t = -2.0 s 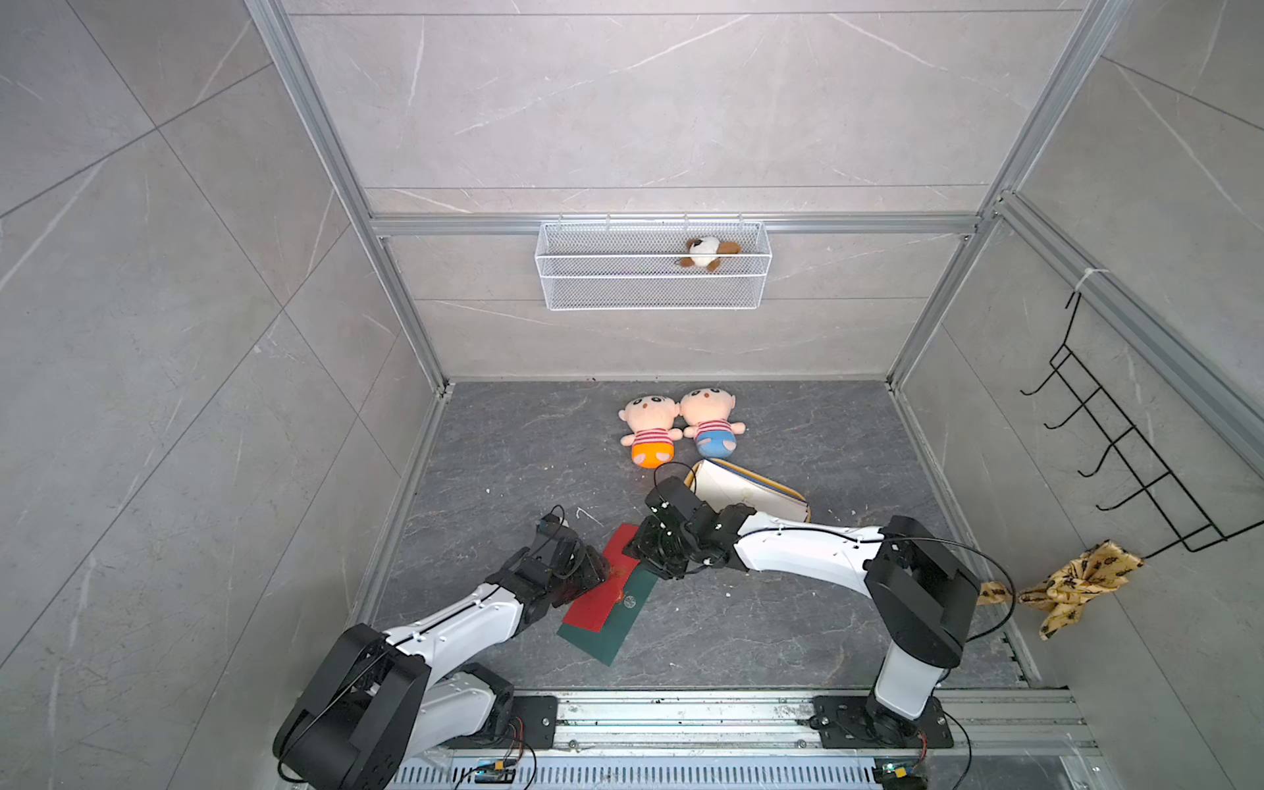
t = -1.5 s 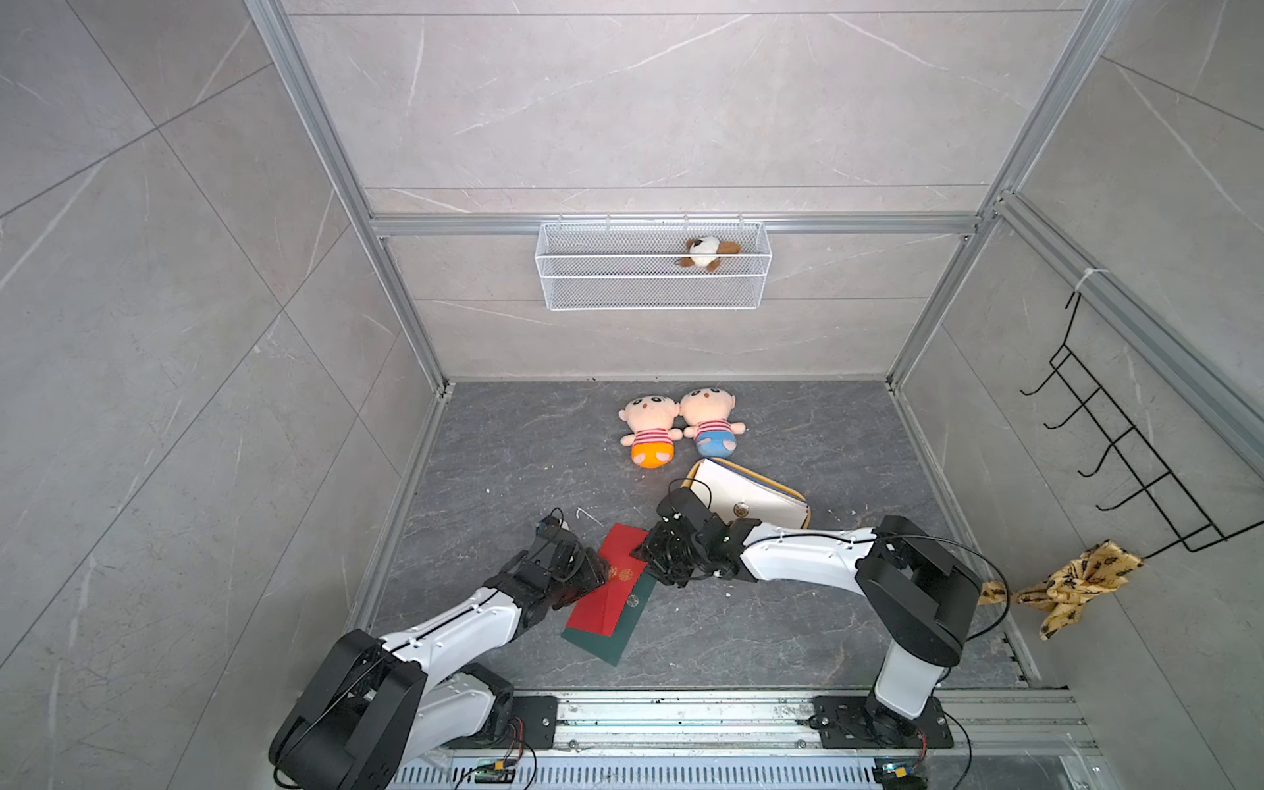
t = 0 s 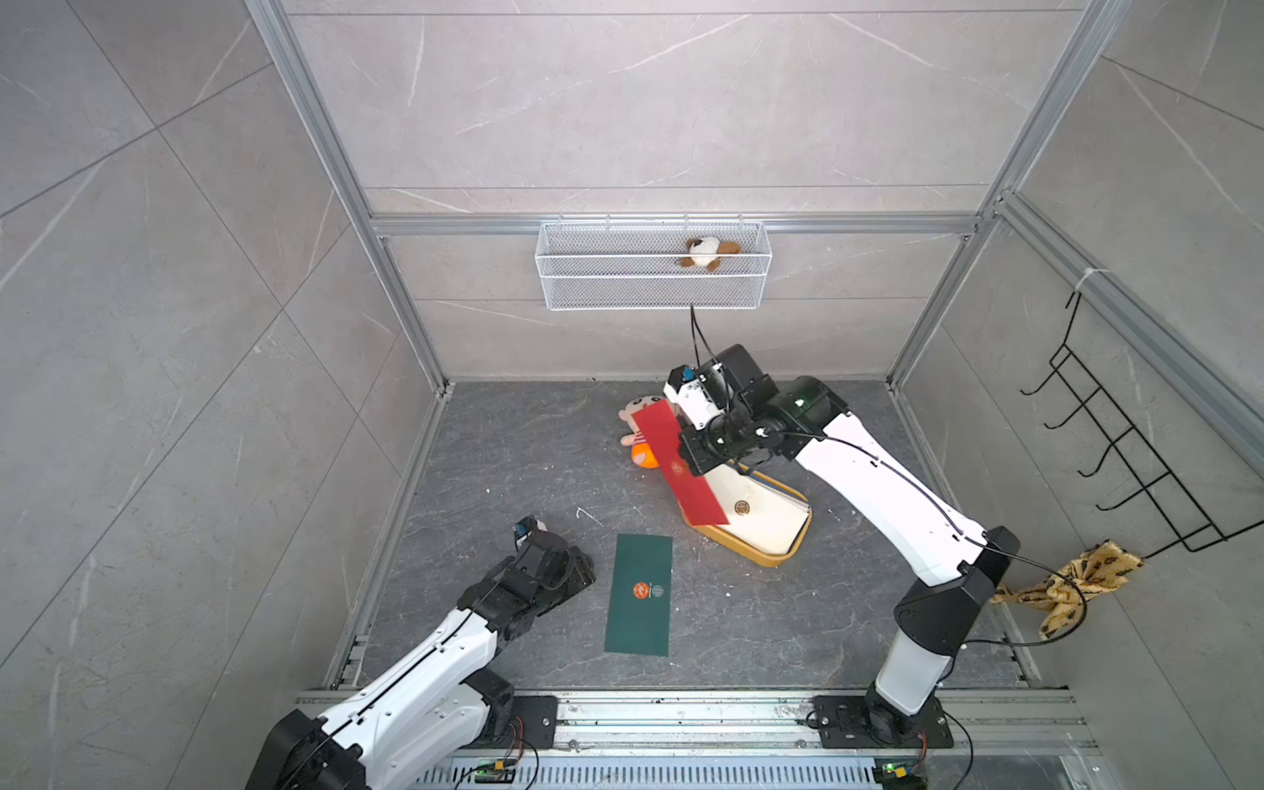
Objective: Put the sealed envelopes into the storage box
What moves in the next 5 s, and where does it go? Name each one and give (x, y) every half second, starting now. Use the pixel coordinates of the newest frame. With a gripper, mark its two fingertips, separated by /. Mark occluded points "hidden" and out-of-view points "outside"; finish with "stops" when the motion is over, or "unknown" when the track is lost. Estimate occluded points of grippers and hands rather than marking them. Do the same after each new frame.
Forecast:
red envelope: (679, 464) (743, 489) (747, 502) stops
robot's left gripper: (568, 576)/(593, 559) (568, 578)/(593, 561) (567, 582)/(592, 564) (566, 583)/(593, 564) (577, 583)/(601, 567) (599, 580)/(619, 567) (608, 574)/(626, 563) (608, 573)/(625, 563) (605, 581)/(621, 570) (596, 589)/(612, 579) (619, 613)/(634, 606)
robot's right gripper: (683, 453)/(684, 453) (740, 479)/(741, 478) (734, 487)/(734, 487) (731, 486)/(741, 473) (734, 493)/(752, 487) (668, 584)/(686, 585) (655, 583)/(673, 587) (639, 578)/(655, 584) (632, 578)/(647, 584) (640, 572)/(657, 576) (609, 519)/(626, 513)

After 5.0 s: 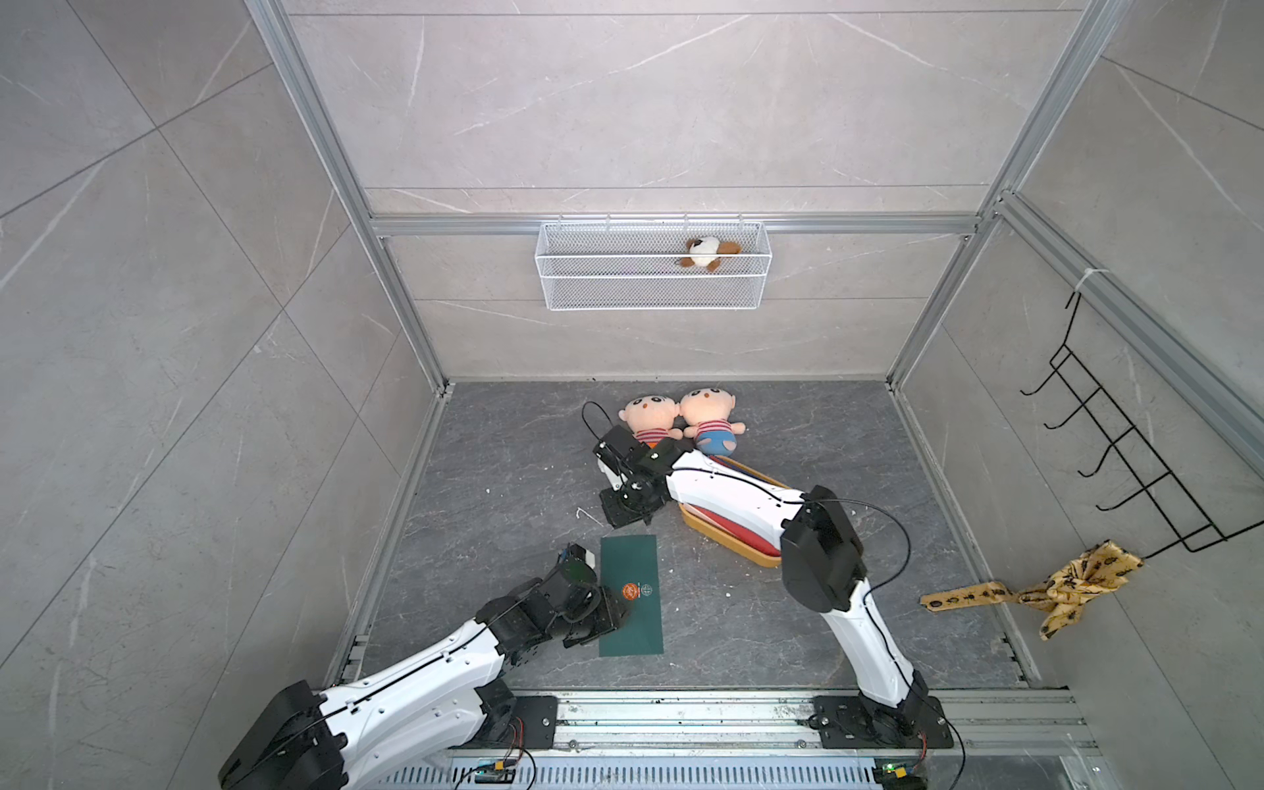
dark green envelope: (630, 594) (636, 592) (634, 587) (613, 587) (596, 587) stops
robot's left gripper: (619, 613)/(634, 606) (641, 646)/(657, 642) (633, 638)/(651, 632) (573, 605)/(595, 590) (549, 589)/(575, 568) (547, 594)/(574, 572) (548, 601)/(574, 579) (548, 620)/(572, 597) stops
robot's right gripper: (609, 519)/(626, 513) (614, 523)/(628, 515) (623, 536)/(636, 527) (625, 533)/(639, 525) (616, 506)/(630, 499) (619, 380)/(636, 368) (654, 504)/(672, 464) (624, 526)/(644, 510) (615, 538)/(634, 525) (610, 550)/(629, 537) (612, 557)/(632, 548)

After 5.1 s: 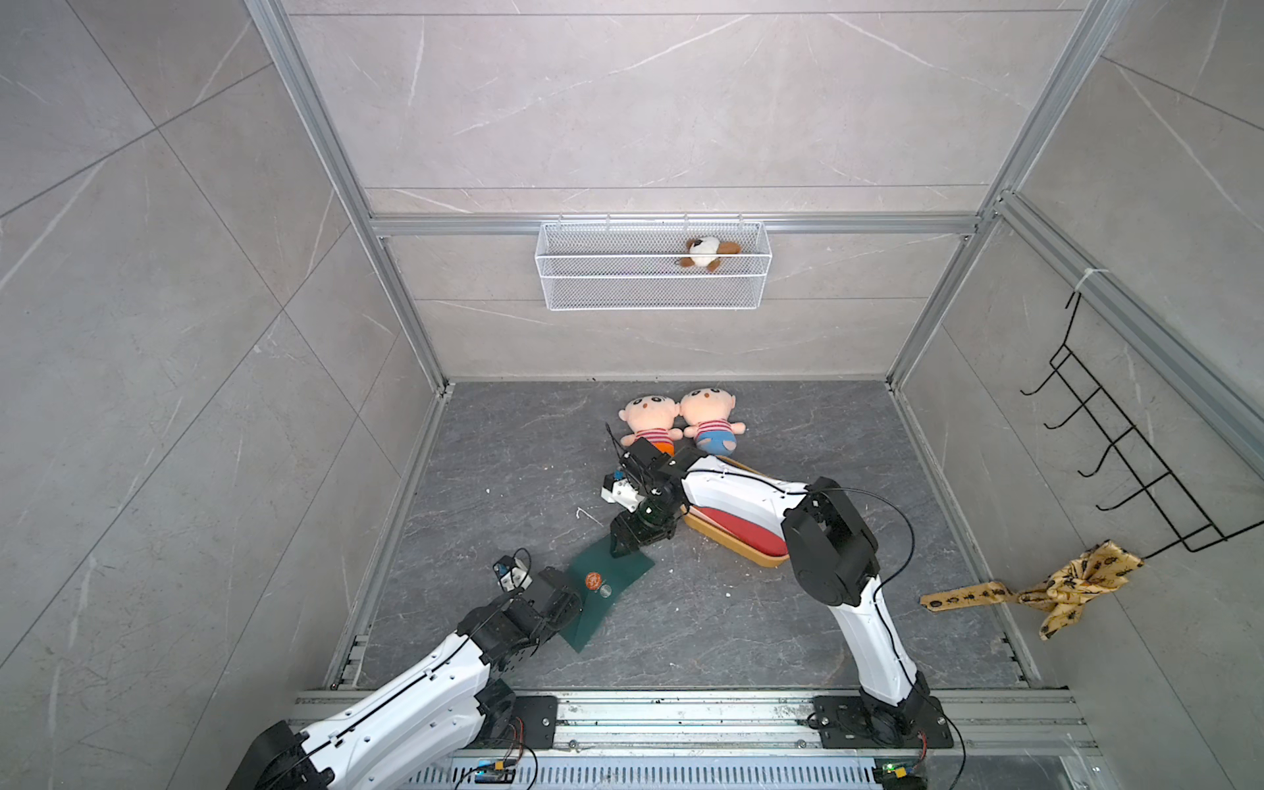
dark green envelope: (598, 589) (598, 584) (601, 572) (618, 559) (643, 549) (646, 541) (658, 504) (671, 494) (710, 481) (743, 486) (745, 497)
robot's left gripper: (551, 616)/(574, 593) (552, 613)/(576, 591) (551, 614)/(575, 590) (557, 537)/(592, 526) (619, 522)/(646, 548) (645, 539)/(645, 539) (648, 499)/(648, 499) (655, 483)/(655, 483) (585, 492)/(617, 486) (547, 532)/(583, 522) (549, 537)/(586, 527)
robot's right gripper: (613, 555)/(633, 546) (610, 534)/(628, 532) (619, 536)/(622, 536) (649, 499)/(649, 499) (671, 519)/(671, 518) (669, 516)/(674, 489) (691, 475)/(696, 467) (683, 474)/(683, 473) (700, 452)/(701, 452) (736, 478)/(736, 478) (732, 485)/(733, 484)

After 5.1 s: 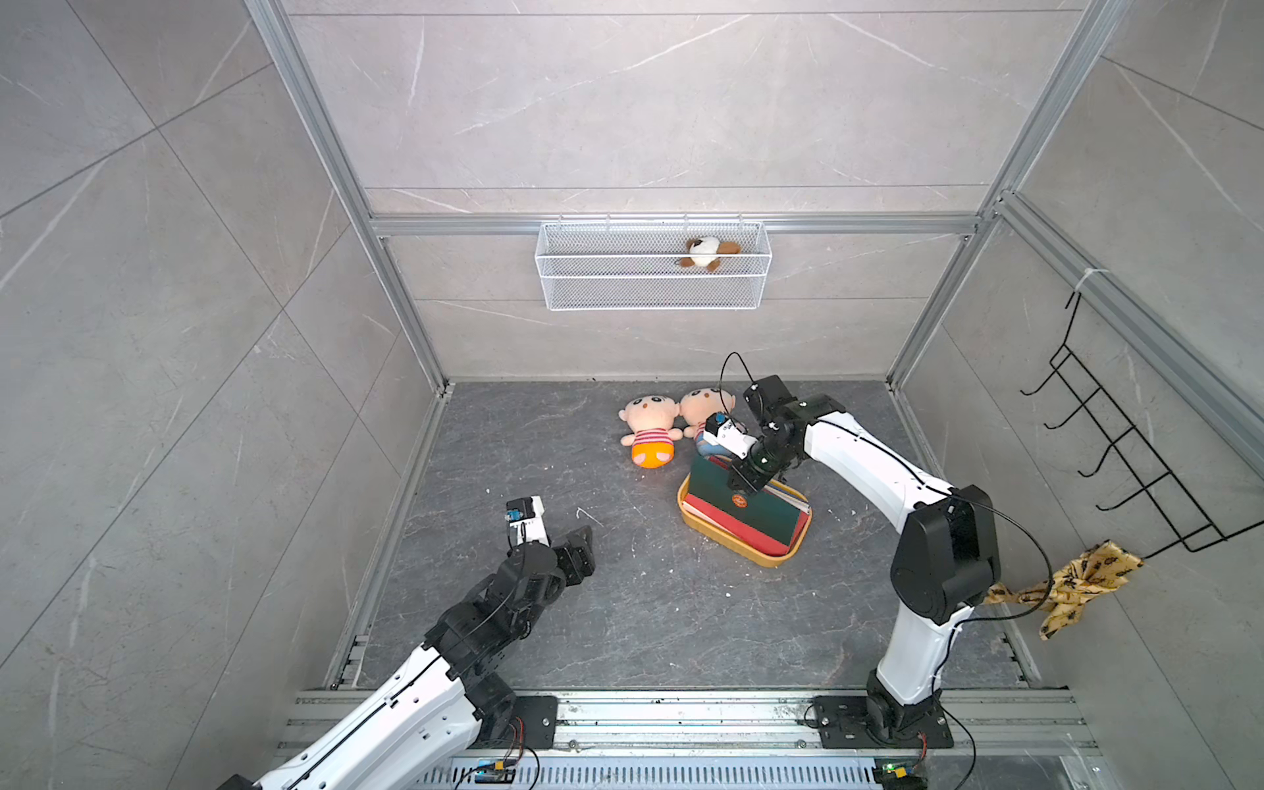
robot's left gripper: (551, 537)/(588, 528) (559, 536)/(595, 528) (560, 538)/(596, 530) (559, 542)/(595, 534) (559, 544)/(595, 536) (559, 545)/(595, 537) (502, 534)/(546, 516) (464, 541)/(509, 523) (470, 503)/(515, 493) stops
robot's right gripper: (731, 487)/(732, 486) (723, 495)/(736, 484) (738, 458)/(749, 455) (724, 466)/(736, 463) (742, 460)/(756, 457) (774, 494)/(788, 493) (787, 463)/(817, 464) (819, 510)/(862, 513) (832, 488)/(873, 494) (825, 484)/(867, 490) (821, 484)/(870, 490)

